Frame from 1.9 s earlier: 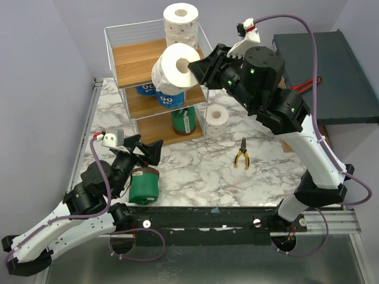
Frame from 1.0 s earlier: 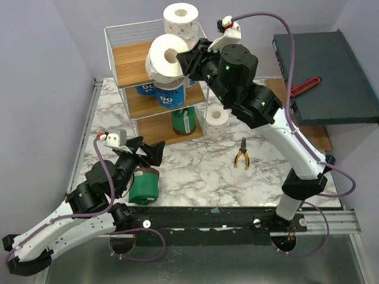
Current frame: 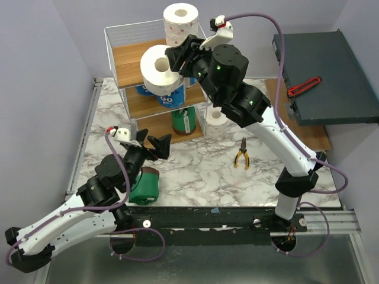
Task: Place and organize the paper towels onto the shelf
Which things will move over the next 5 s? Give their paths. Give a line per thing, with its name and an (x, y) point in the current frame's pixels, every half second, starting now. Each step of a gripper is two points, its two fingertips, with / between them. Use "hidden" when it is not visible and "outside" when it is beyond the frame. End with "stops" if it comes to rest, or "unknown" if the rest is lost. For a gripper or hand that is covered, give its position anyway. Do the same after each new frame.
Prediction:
floral paper towel roll: (162, 70) (161, 69) (160, 69) (160, 68) (160, 66) (158, 63) (155, 58) (154, 50) (153, 45) stops
robot's left gripper: (148, 130)/(170, 134) (153, 102)/(180, 106) (144, 94)/(173, 100) (142, 82)/(172, 86) (140, 75)/(170, 77) (138, 69)/(168, 70) (137, 64)/(167, 65) (136, 54)/(166, 54) (137, 49)/(167, 49) (131, 50)/(161, 51) (137, 51)/(164, 52)
robot's right gripper: (169, 49)/(181, 50) (168, 49)/(180, 50) (168, 48)/(180, 50) (167, 48)/(180, 50) (168, 47)/(183, 49) (169, 48)/(191, 50) (202, 68)/(224, 70) (203, 117)/(222, 116) (212, 130)/(229, 130) (214, 133)/(231, 132) (215, 134)/(232, 133)

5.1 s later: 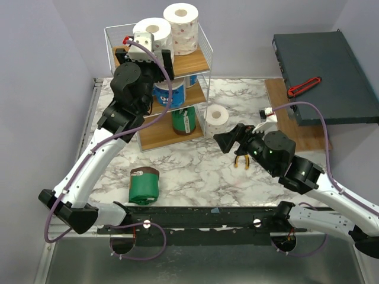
floral paper towel roll: (153, 44) (152, 41) (149, 38) (147, 36) stops
robot's left gripper: (139, 53)/(167, 54) (136, 50)/(163, 50) (133, 48)/(160, 47) (135, 46)/(162, 45) (133, 45)/(160, 45) (133, 45)/(160, 44) (129, 46)/(158, 45) (155, 97)/(181, 106) (158, 150)/(177, 156) (152, 155)/(169, 158) (148, 161)/(165, 161)
robot's right gripper: (215, 134)/(232, 134) (218, 134)/(235, 133) (219, 135)/(236, 134) (219, 136)/(236, 136) (219, 137)/(236, 136) (220, 138)/(237, 138) (220, 138)/(238, 139) (218, 139)/(237, 142) (222, 133)/(240, 140) (219, 121)/(234, 131) (219, 111)/(232, 122)

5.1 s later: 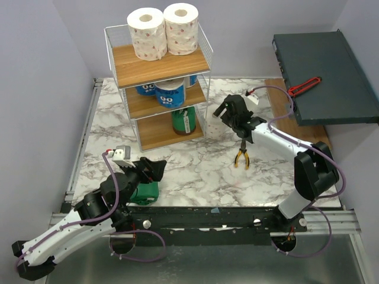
floral paper towel roll: (217, 121) (217, 121) (217, 121) (217, 123) (219, 131) (222, 142) (220, 156) (209, 163) (206, 166) stops
robot's left gripper: (147, 161)/(165, 161) (148, 162)/(166, 162) (150, 163)/(167, 162) (151, 163)/(168, 163) (152, 164)/(169, 163) (154, 162)/(171, 162) (157, 161)/(175, 161) (156, 160)/(173, 160) stops
robot's right gripper: (218, 110)/(232, 120) (218, 113)/(230, 122) (219, 115)/(229, 121) (221, 116)/(227, 120) (230, 114)/(236, 118) (241, 127)/(248, 129) (225, 148)/(231, 149) (211, 154)/(218, 154) (206, 156)/(218, 156) (202, 144)/(218, 147) (208, 150)/(226, 152)

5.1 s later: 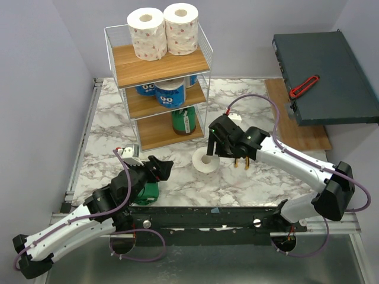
floral paper towel roll: (206, 166) (206, 166) (206, 166) (204, 146) (201, 127) (193, 101) (184, 77) (179, 65) (176, 60) (173, 58) (168, 59)
robot's left gripper: (155, 162)/(172, 161) (155, 163)/(172, 162) (155, 163)/(172, 162) (155, 164)/(171, 163) (153, 163)/(170, 162) (142, 150)/(161, 150) (126, 125)/(150, 127) (116, 100)/(148, 108) (117, 102)/(149, 111) (116, 126)/(143, 134) (124, 126)/(149, 134)
robot's right gripper: (209, 151)/(227, 153) (209, 157)/(225, 158) (210, 159)/(222, 160) (212, 159)/(219, 160) (211, 124)/(218, 125) (208, 94)/(215, 94) (198, 75)/(206, 76) (194, 63)/(201, 65) (191, 52)/(199, 55) (188, 49)/(196, 51) (179, 42)/(187, 44)

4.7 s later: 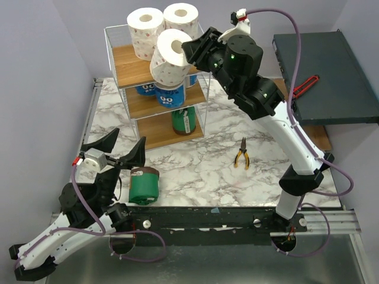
floral paper towel roll: (171, 57) (166, 60) (165, 61) (164, 61) (164, 61) (163, 60) (161, 59) (159, 57) (147, 56) (136, 56) (136, 56)
robot's left gripper: (119, 128)/(144, 136) (131, 120)/(157, 128) (138, 91)/(169, 96) (138, 77)/(169, 81) (151, 66)/(181, 73) (147, 62)/(177, 65) (145, 62)/(176, 65) (138, 61)/(169, 62) (116, 67)/(147, 62) (99, 74)/(129, 66) (110, 76)/(139, 76)
robot's right gripper: (184, 45)/(192, 47) (175, 42)/(185, 45) (170, 42)/(182, 46) (169, 42)/(181, 46) (168, 42)/(181, 46) (167, 43)/(185, 48) (172, 50)/(194, 55) (184, 56)/(204, 60) (198, 69)/(217, 72) (198, 76)/(217, 78) (200, 77)/(219, 79)

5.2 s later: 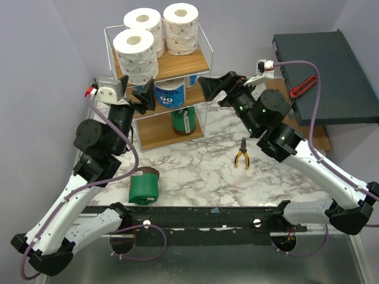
floral paper towel roll: (136, 56) (133, 56) (123, 53) (123, 53) (123, 53) (123, 53) (123, 53) (127, 52) stops
robot's left gripper: (127, 75)/(151, 78) (144, 72)/(169, 76) (130, 68)/(158, 68) (116, 69)/(146, 68) (93, 64)/(124, 61) (109, 62)/(138, 60) (106, 62)/(135, 59) (113, 59)/(141, 57) (116, 57)/(144, 56) (110, 58)/(140, 57) (105, 68)/(116, 68)
robot's right gripper: (200, 78)/(219, 80) (199, 83)/(219, 85) (201, 85)/(221, 87) (202, 85)/(222, 87) (204, 86)/(223, 88) (207, 87)/(227, 89) (208, 88)/(228, 89) stops

